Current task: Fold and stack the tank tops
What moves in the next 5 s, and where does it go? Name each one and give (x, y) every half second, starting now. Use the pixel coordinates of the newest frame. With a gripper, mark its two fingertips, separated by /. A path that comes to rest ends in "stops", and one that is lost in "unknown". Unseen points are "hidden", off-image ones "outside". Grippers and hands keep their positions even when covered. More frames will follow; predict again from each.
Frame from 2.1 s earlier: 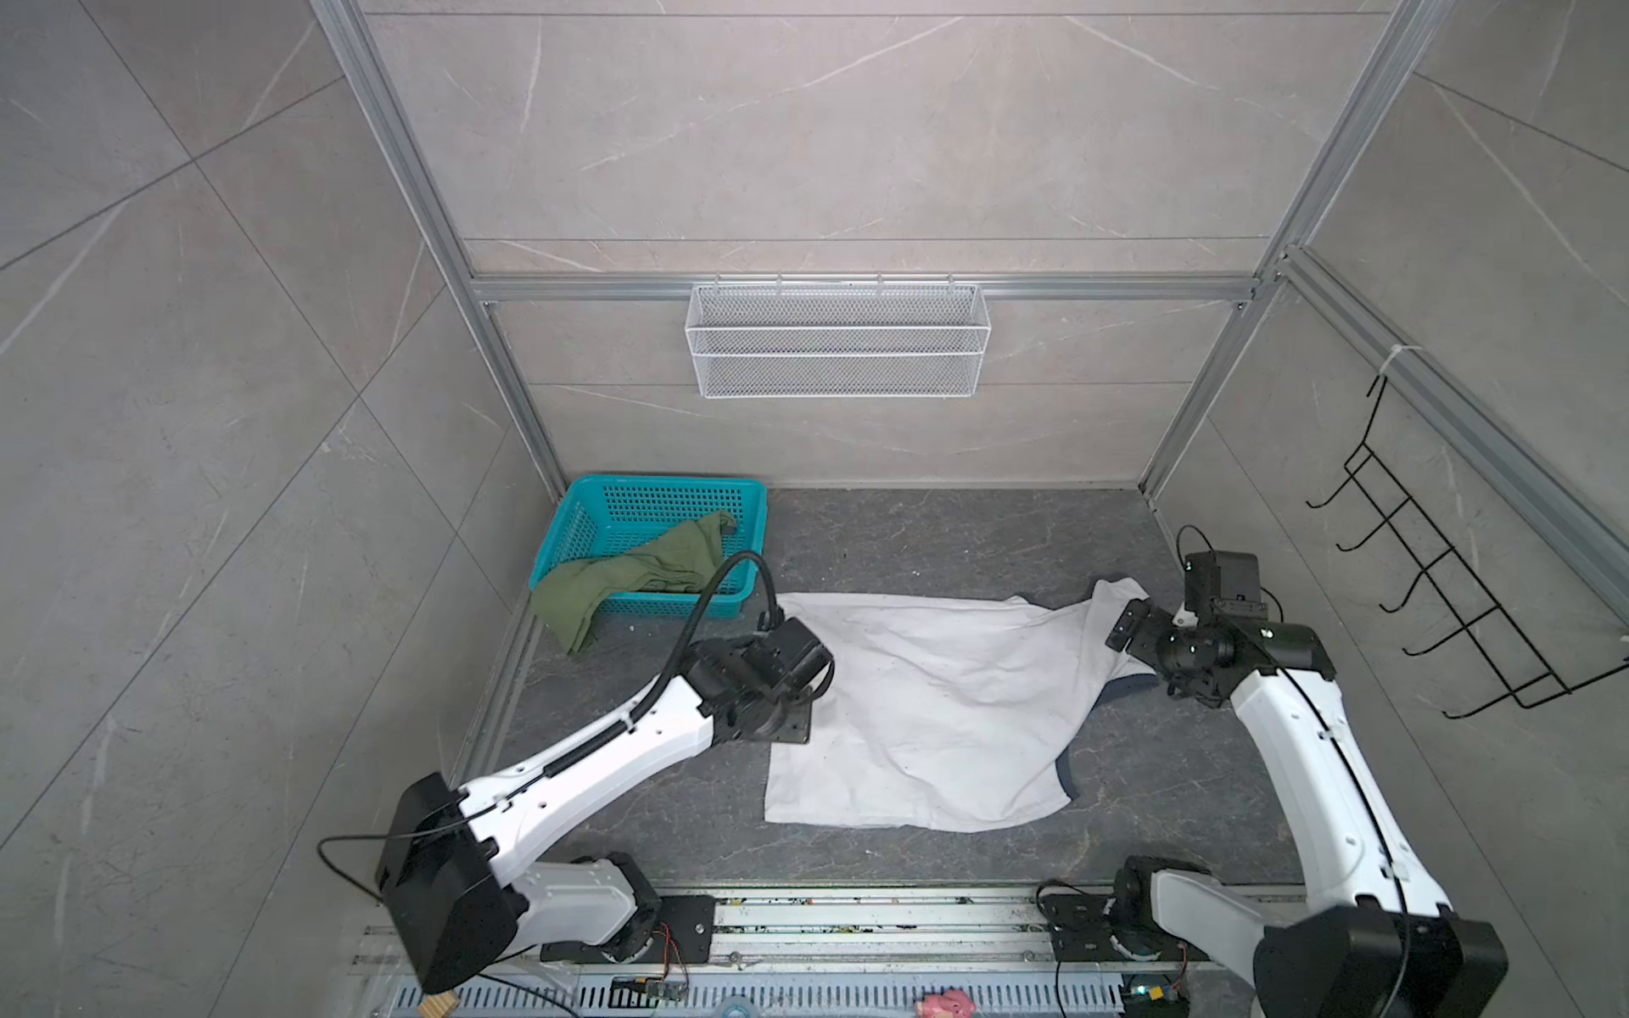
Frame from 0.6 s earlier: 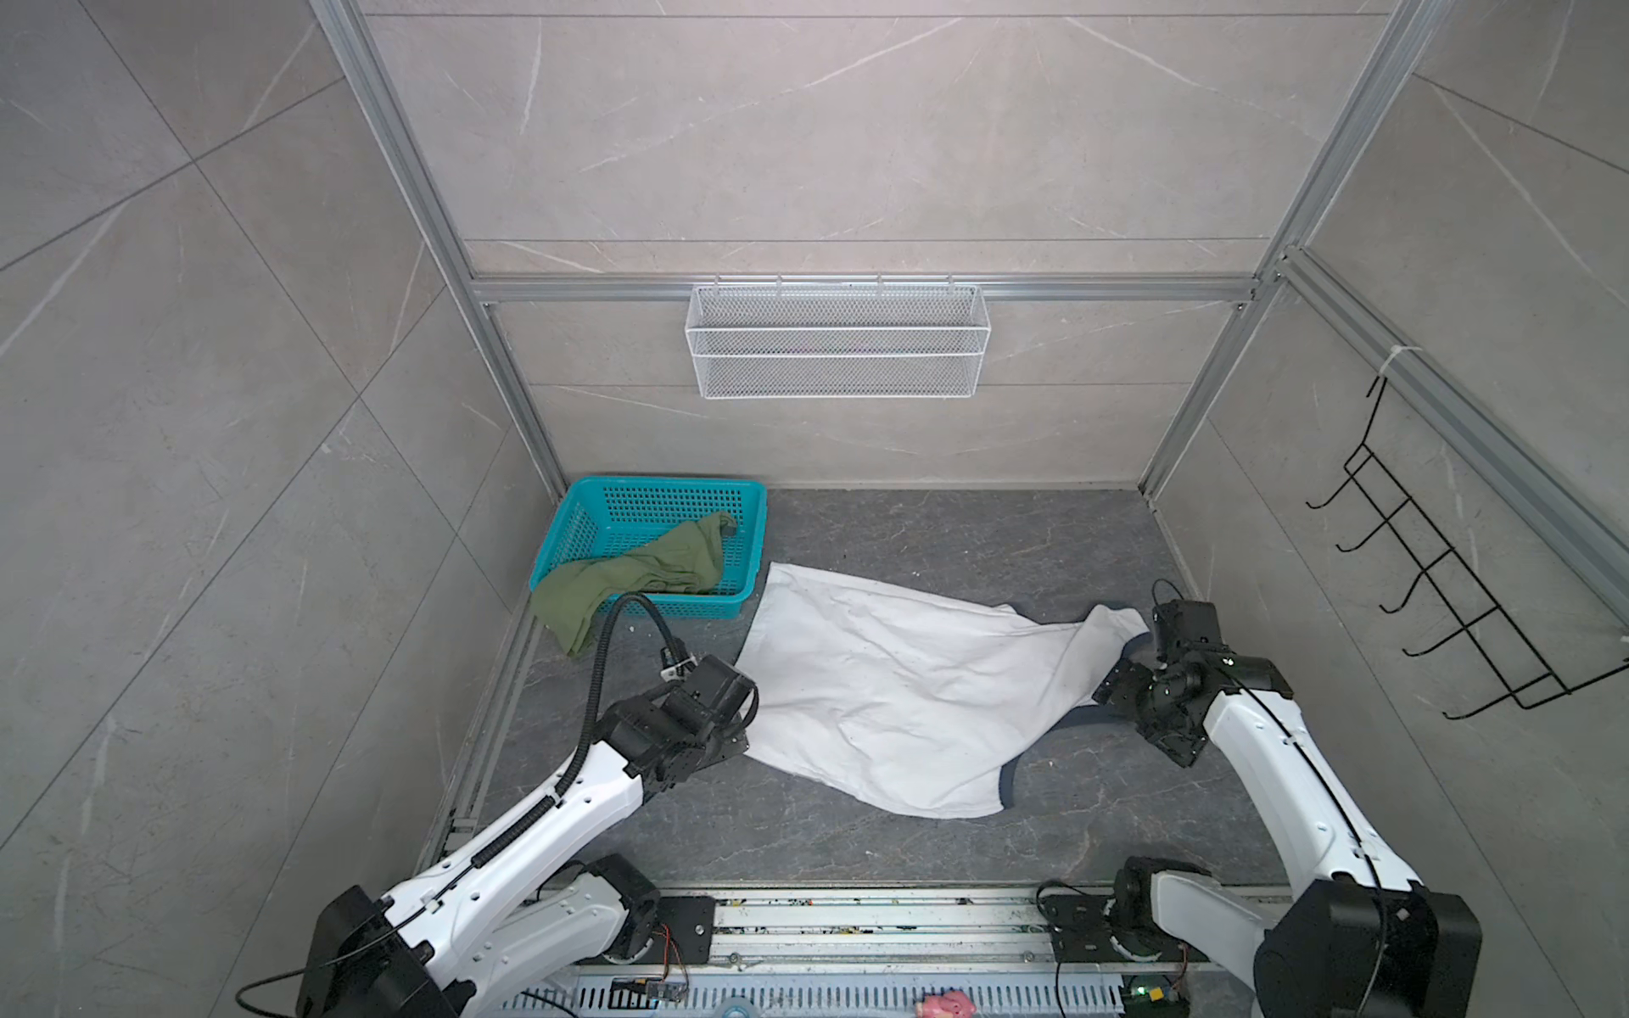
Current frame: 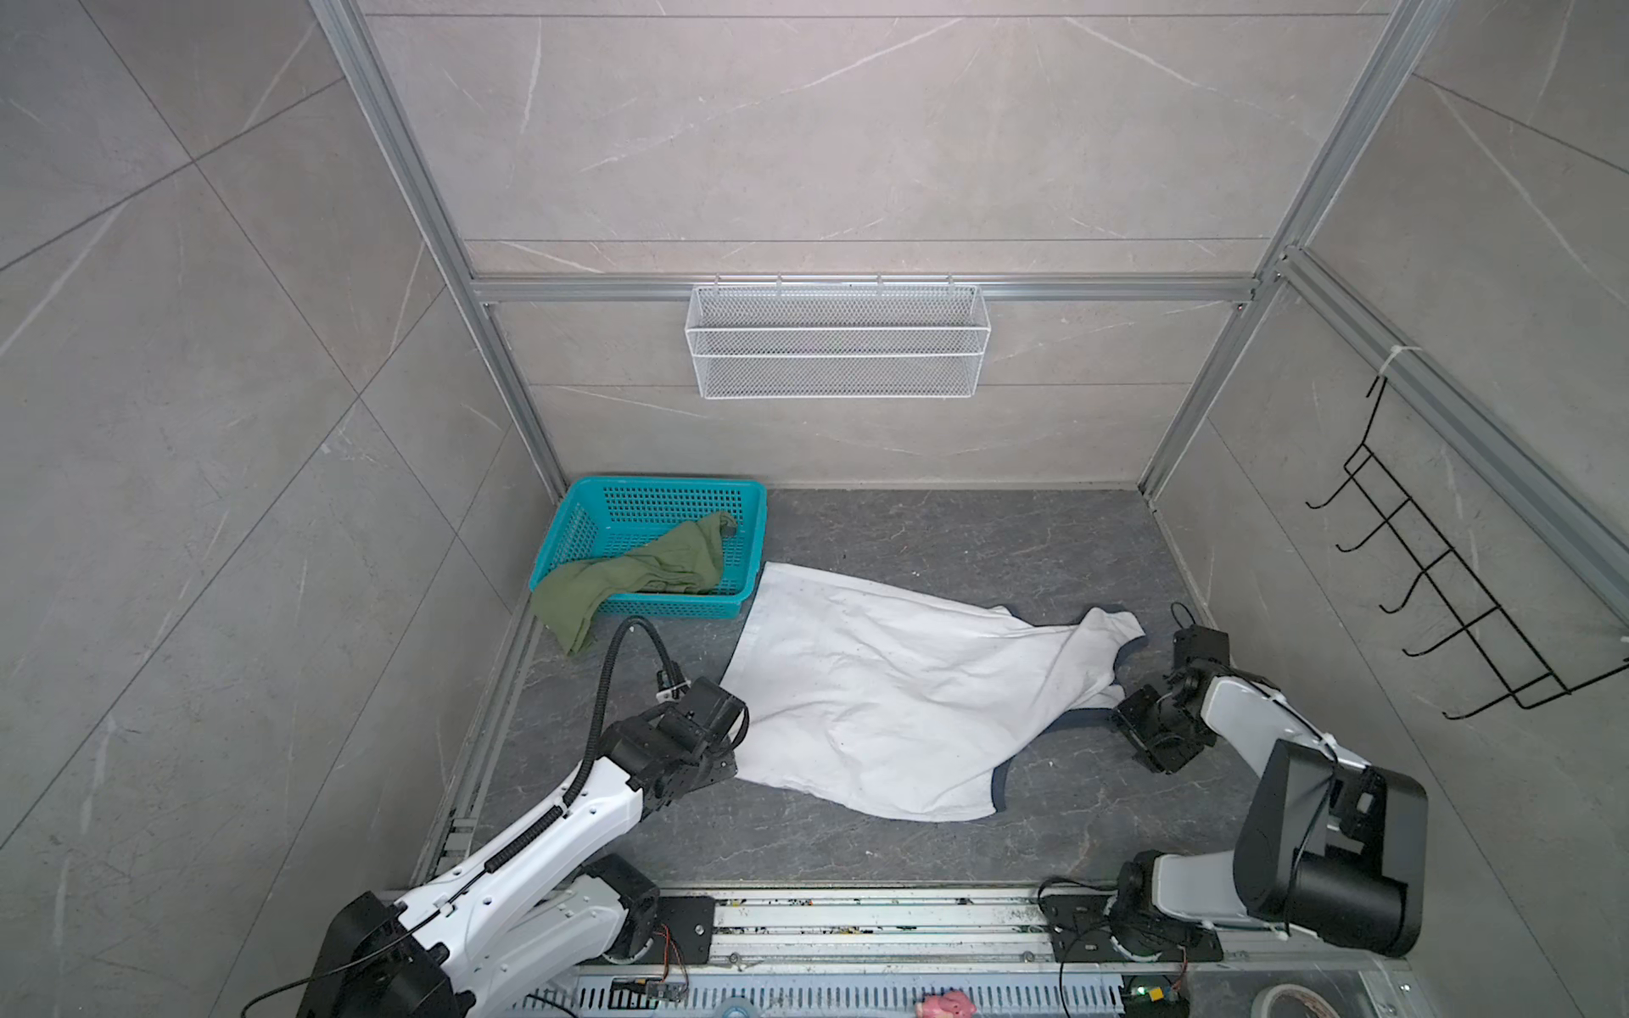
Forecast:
white tank top with navy trim: (904, 687) (904, 687) (904, 687) (904, 687) (915, 678) (942, 657) (954, 641) (966, 565) (978, 489) (980, 525) (960, 527)
robot's left gripper: (702, 759)/(703, 759) (704, 757)/(705, 756) (704, 757)/(705, 757) (703, 758)/(704, 758) (710, 745)/(711, 745) (695, 625)/(696, 624) (658, 514)/(658, 514) (712, 429)/(713, 429) (719, 417)/(720, 417) (716, 442)/(716, 442) (716, 367)/(716, 366)
robot's right gripper: (1114, 730)/(1134, 755) (1103, 696)/(1121, 720) (1106, 687)/(1125, 714) (1109, 699)/(1129, 728) (1125, 708)/(1127, 711) (1241, 612)/(1243, 614) (1379, 532)/(1380, 534) (1312, 474)/(1313, 476) (1301, 480)/(1302, 482) (1342, 463)/(1344, 465) (1298, 417)/(1299, 418)

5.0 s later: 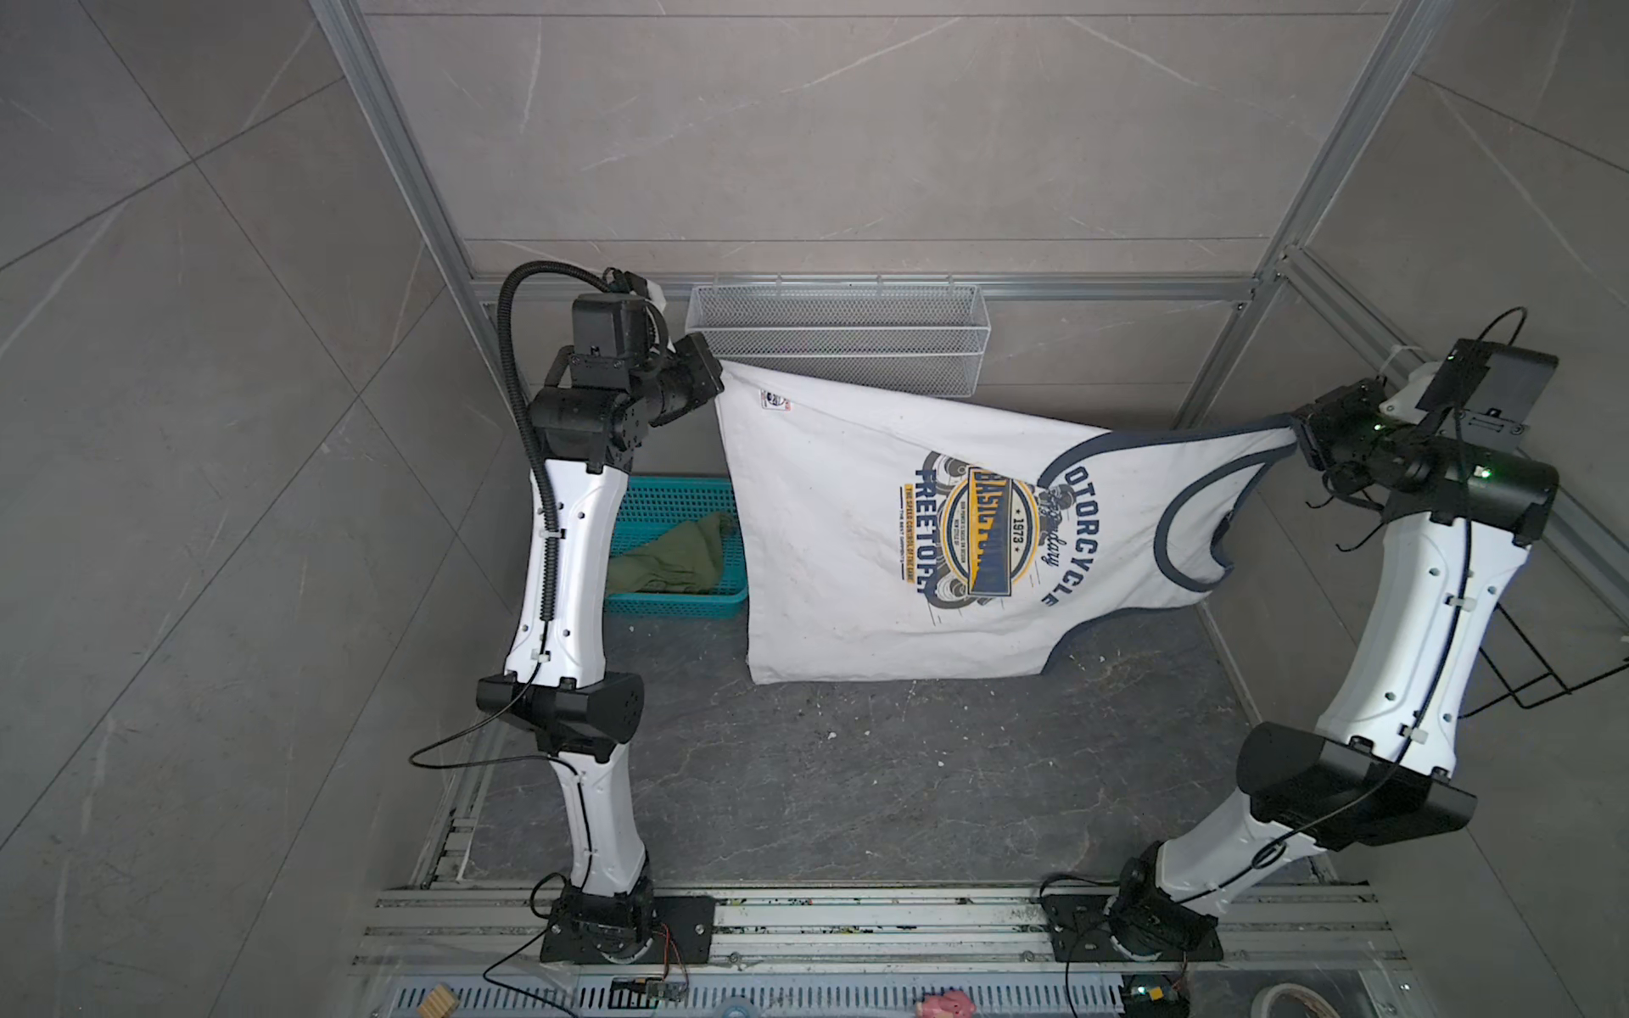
white tank top with navy trim: (960, 527) (957, 520) (896, 639) (901, 680) (906, 715) (906, 715) (906, 715) (937, 714) (967, 720) stops
robot's left gripper: (716, 367)/(716, 366) (702, 400)/(703, 400) (710, 702)/(711, 702) (683, 769)/(683, 768) (640, 807)/(676, 762) (747, 744)/(791, 720) (760, 788)/(805, 769) (806, 793)/(855, 784) (826, 772)/(881, 768) (789, 571)/(833, 564) (773, 567)/(808, 565)
robot's right gripper: (1298, 417)/(1299, 418) (1276, 455)/(1276, 456) (1181, 649)/(1182, 651) (1184, 733)/(1186, 735) (1185, 717)/(1223, 783) (1092, 630)/(1135, 677) (1080, 611)/(1117, 650) (1118, 596)/(1152, 636) (1122, 584)/(1156, 624) (1014, 540)/(1052, 565) (981, 544)/(1016, 562)

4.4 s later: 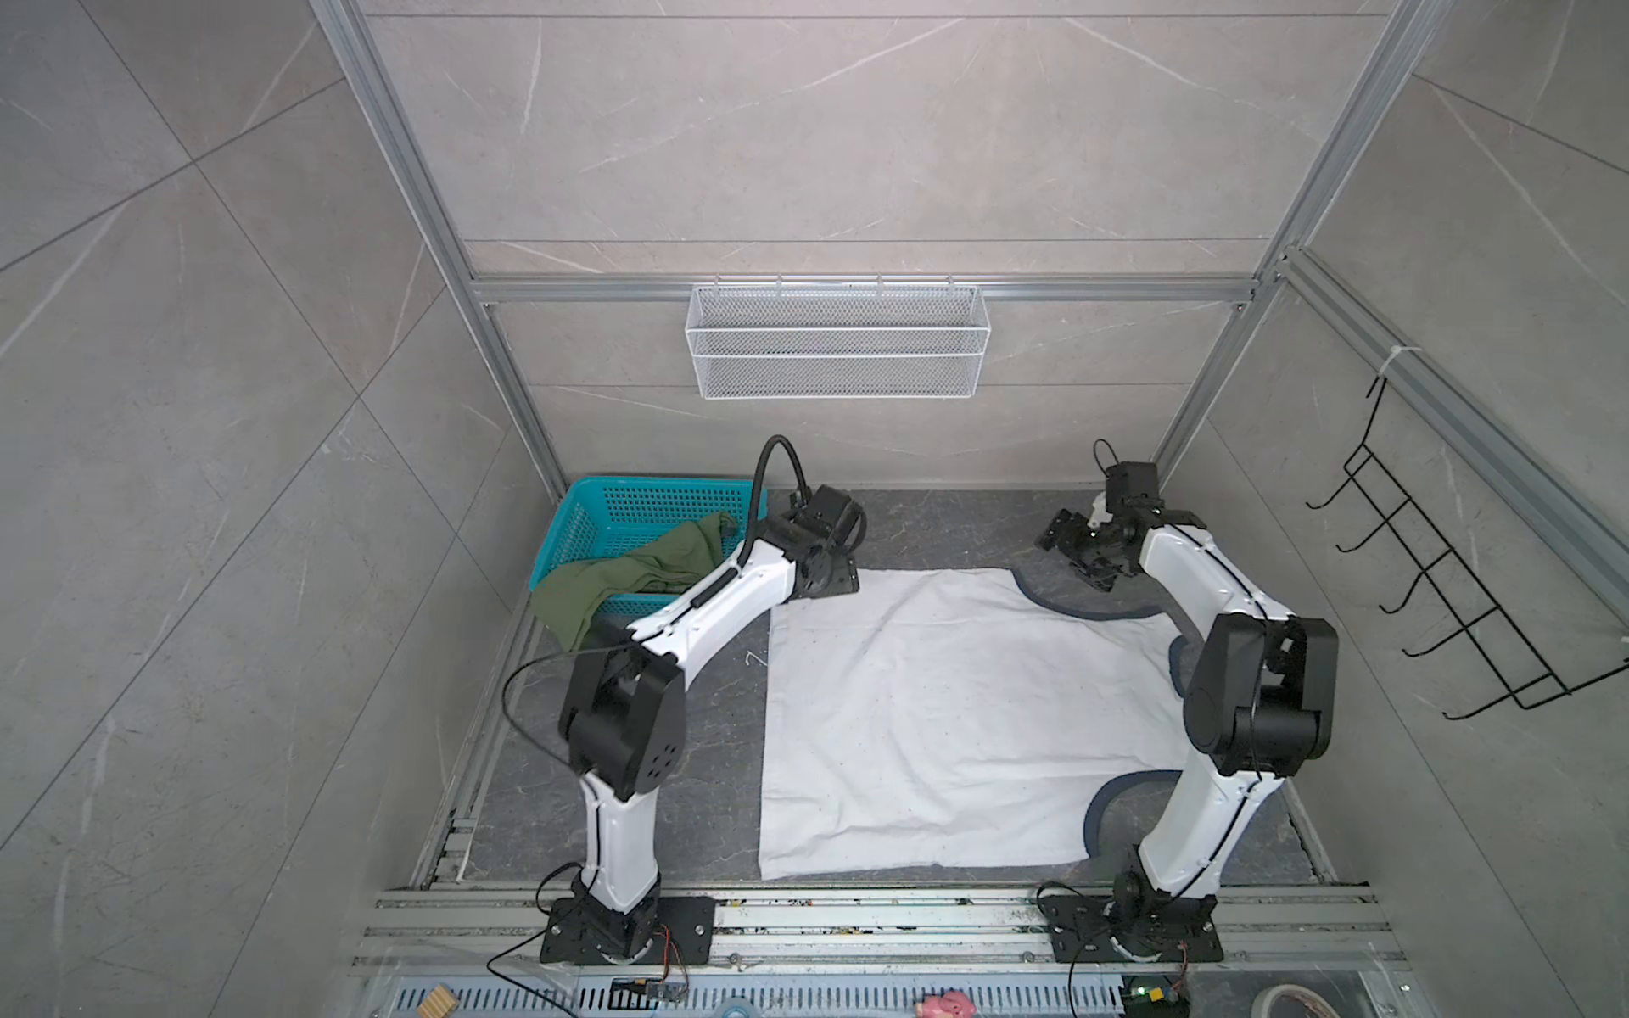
robot's left gripper: (796, 588)/(843, 578) (774, 564)/(810, 562) (769, 570)/(798, 567) (781, 568)/(794, 565) (787, 566)/(791, 565) (793, 548)/(794, 547) (784, 541)/(784, 541) (784, 541)/(785, 541) (784, 542)/(785, 542) (775, 551)/(775, 551) (765, 575)/(765, 575)
robot's right gripper: (1039, 542)/(1077, 570) (981, 541)/(1016, 559) (980, 542)/(1014, 558) (984, 548)/(1014, 561) (993, 566)/(1004, 570) (1013, 554)/(1015, 554) (1017, 551)/(1028, 555) (1001, 565)/(1020, 572) (1006, 573)/(1014, 576) (1020, 567)/(1023, 567) (1031, 596)/(1034, 597)

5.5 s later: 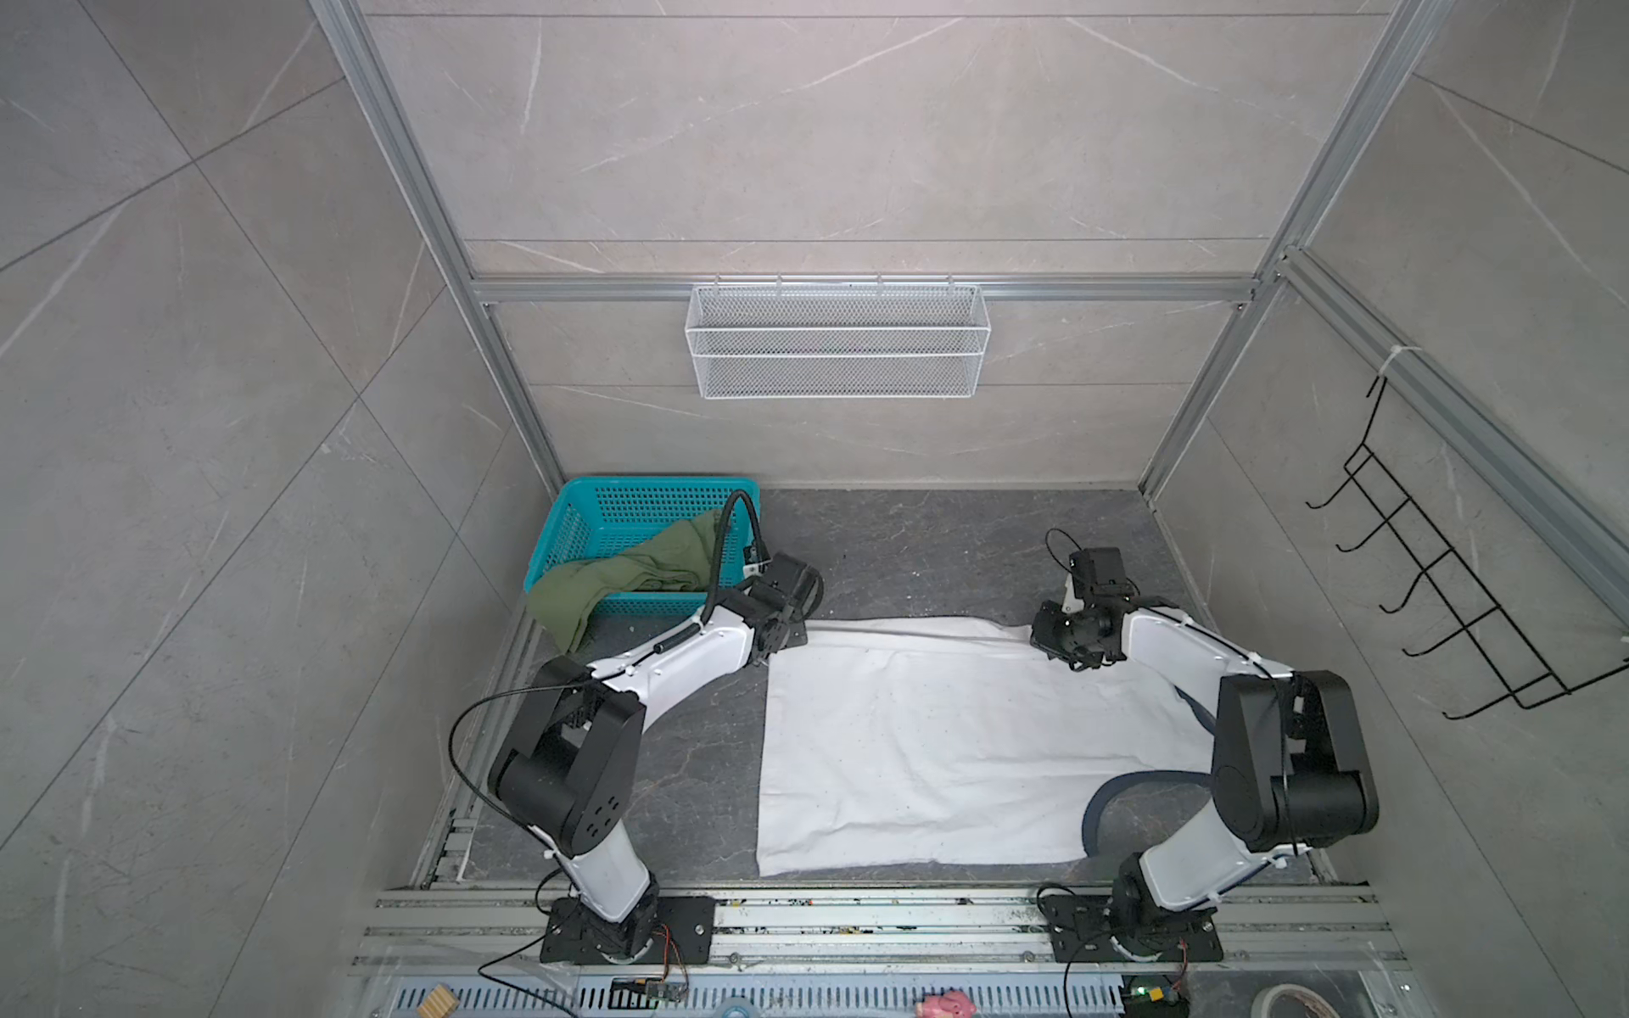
white tank top with navy trim: (967, 738) (967, 741) (967, 741) (967, 741) (967, 744) (967, 746) (964, 746) (955, 747) (944, 749) stops
robot's left gripper: (768, 626)/(769, 626) (751, 673)/(769, 668) (762, 661)/(788, 654) (763, 682)/(778, 678) (754, 696)/(768, 693) (809, 649)/(832, 646) (796, 661)/(818, 657) (777, 669)/(799, 663) (770, 673)/(793, 667) (760, 682)/(783, 675) (758, 684)/(781, 677)
robot's right gripper: (1039, 639)/(1045, 641) (1038, 650)/(1061, 662) (1021, 653)/(1043, 665) (1035, 666)/(1038, 667) (1036, 690)/(1063, 705) (1105, 614)/(1134, 635) (1130, 601)/(1157, 621) (1115, 603)/(1141, 621) (1110, 603)/(1125, 614) (1119, 602)/(1120, 604) (1126, 617)/(1128, 618)

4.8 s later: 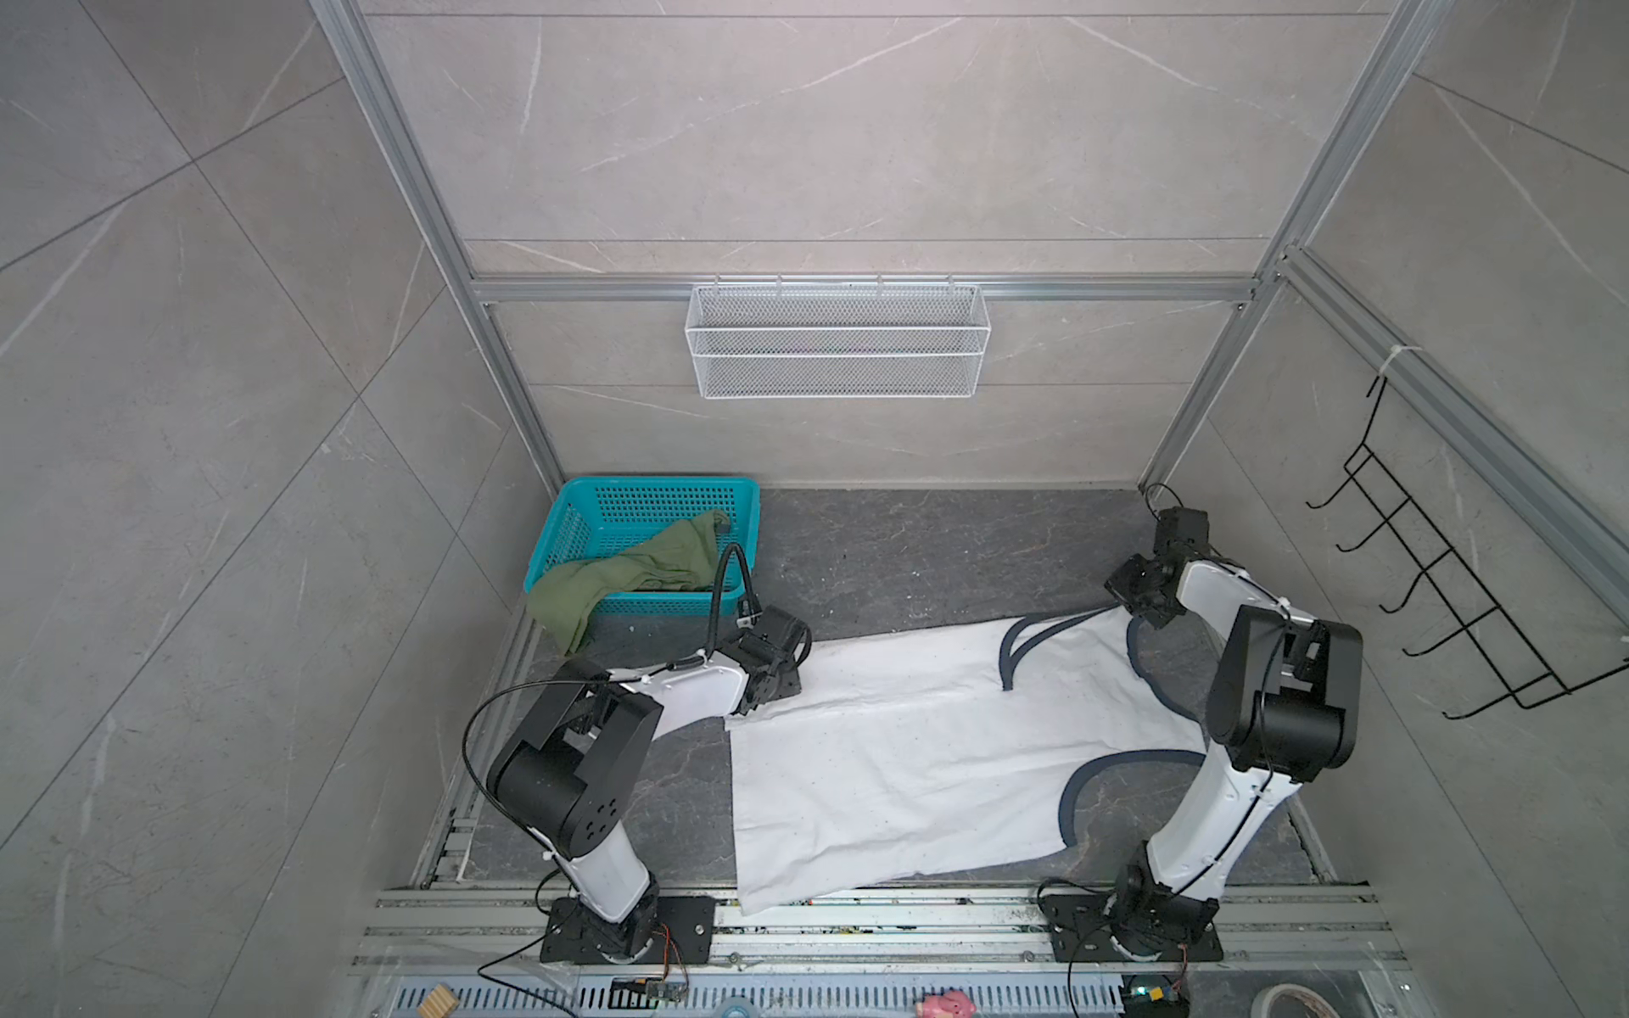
white tank top with navy trim: (937, 751) (937, 753) (937, 753) (937, 753) (937, 753) (963, 713) (972, 686) stops
robot's left gripper: (758, 684)/(781, 677) (758, 684)/(781, 677) (758, 684)/(781, 677) (765, 694)/(794, 690) (780, 703)/(811, 701) (819, 660)/(848, 658) (831, 607)/(862, 605) (806, 658)/(846, 656) (729, 764)/(761, 754) (740, 768)/(766, 758) (755, 757)/(766, 753)
robot's right gripper: (1124, 597)/(1125, 598) (1131, 624)/(1136, 630) (1135, 614)/(1141, 623) (1139, 612)/(1163, 641) (974, 644)/(1009, 660) (995, 628)/(1025, 643) (1020, 601)/(1052, 623) (1028, 661)/(1065, 682) (1049, 760)/(1084, 788) (1056, 784)/(1079, 806) (1060, 787)/(1064, 791)

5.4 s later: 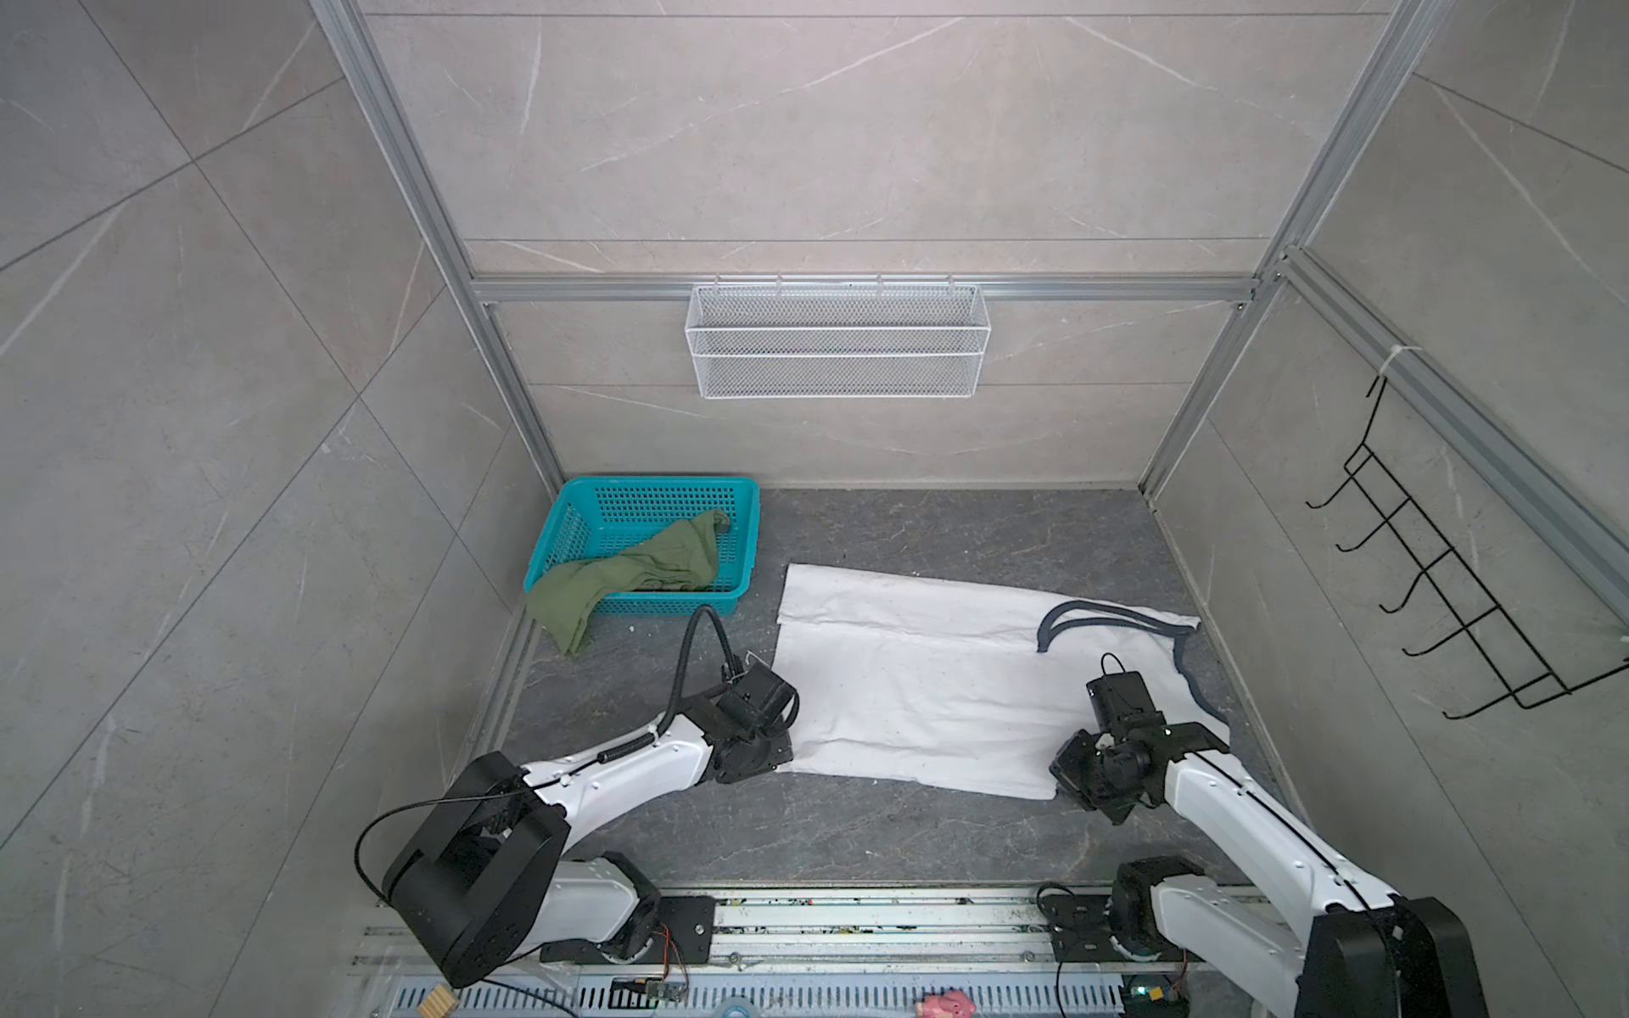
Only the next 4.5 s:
white tank top with navy trim: (977, 682) (979, 671) (986, 656) stops
robot's left gripper: (768, 754)/(769, 754) (773, 718)/(774, 718) (781, 633)/(781, 633) (777, 611)/(778, 611) (772, 607)/(789, 603) (799, 609)/(825, 606) (803, 633)/(826, 630) (807, 634)/(832, 632) (827, 643)/(852, 642) (823, 646)/(849, 644)
robot's right gripper: (1061, 786)/(1063, 788) (1069, 756)/(1071, 759) (1062, 701)/(1065, 702) (1054, 669)/(1056, 671) (1038, 650)/(1065, 669) (1000, 645)/(1030, 659) (1007, 640)/(1031, 652) (1115, 642)/(1147, 670) (1201, 735)/(1222, 773) (1195, 745)/(1205, 769)

